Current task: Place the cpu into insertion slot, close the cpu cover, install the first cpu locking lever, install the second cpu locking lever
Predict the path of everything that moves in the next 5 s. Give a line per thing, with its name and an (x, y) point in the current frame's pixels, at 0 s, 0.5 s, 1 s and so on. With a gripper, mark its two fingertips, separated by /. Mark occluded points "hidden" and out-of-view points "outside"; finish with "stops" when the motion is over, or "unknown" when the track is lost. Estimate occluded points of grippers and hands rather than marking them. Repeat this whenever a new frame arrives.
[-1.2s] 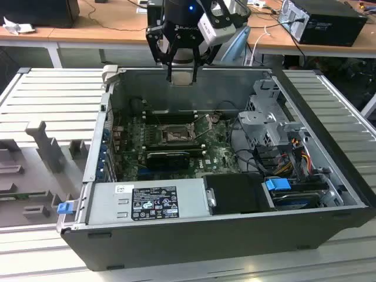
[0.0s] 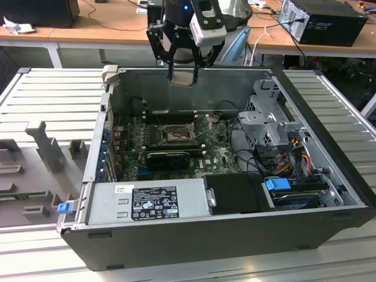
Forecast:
square silver CPU: (183, 79) (183, 80) (183, 81) (183, 81) (183, 82) (183, 83) (183, 83) (184, 84) (184, 85) stops
gripper: (193, 82)/(173, 79) (193, 85)/(173, 80) (193, 86)/(173, 81) (193, 86)/(174, 81) (194, 87)/(174, 82) (194, 87)/(175, 82) (194, 88)/(175, 82) (194, 88)/(176, 82) (194, 90)/(176, 83) stops

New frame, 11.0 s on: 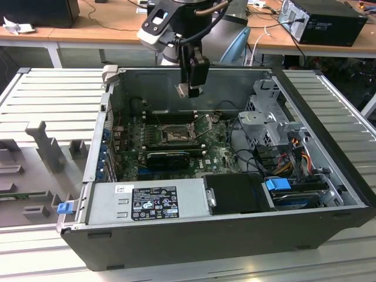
square silver CPU: (189, 90) (189, 90) (190, 91) (190, 91) (189, 93) (189, 96) (189, 98) (188, 101) (188, 104) stops
gripper: (192, 98)/(186, 85) (192, 98)/(187, 86) (191, 99)/(188, 86) (191, 100)/(188, 87) (191, 100)/(188, 88) (191, 103)/(188, 90) (190, 105)/(188, 93) (190, 109)/(187, 96) (190, 111)/(187, 99) (189, 113)/(187, 101) (189, 115)/(186, 102)

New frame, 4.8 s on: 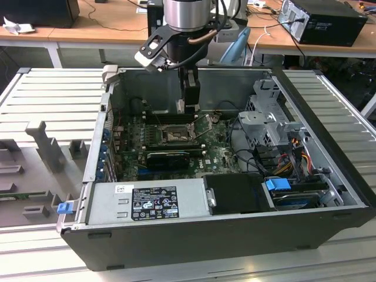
square silver CPU: (187, 106) (187, 108) (187, 109) (187, 110) (187, 110) (187, 111) (186, 111) (185, 113) (185, 114) (185, 115) (184, 118)
gripper: (189, 114)/(187, 101) (189, 116)/(186, 103) (188, 118)/(186, 105) (188, 118)/(186, 106) (188, 118)/(186, 106) (188, 119)/(186, 106) (187, 119)/(185, 107) (187, 121)/(184, 108) (186, 123)/(184, 110) stops

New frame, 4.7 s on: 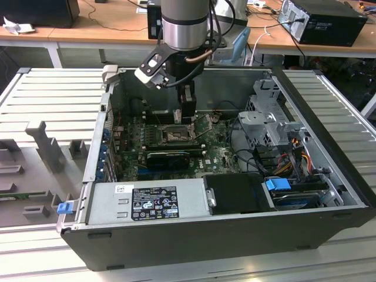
square silver CPU: (184, 116) (184, 120) (183, 123) (183, 126) (182, 128) (180, 129) (179, 131) stops
gripper: (186, 124)/(184, 111) (185, 127)/(183, 114) (184, 131)/(182, 118) (184, 134)/(182, 121) (182, 135)/(180, 123) (180, 137)/(178, 124) (178, 137)/(177, 125) (178, 139)/(176, 127) stops

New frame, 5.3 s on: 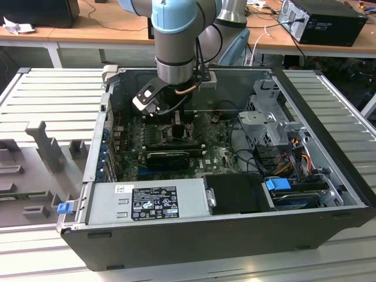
gripper: (177, 141)/(176, 129) (177, 141)/(176, 127) (177, 135)/(177, 128) (177, 130)/(177, 130) (177, 128)/(177, 128) (177, 127)/(177, 127) (179, 128)/(179, 128) (180, 127)/(180, 127) (181, 123)/(181, 122) (182, 122)/(182, 122) (184, 121)/(184, 121)

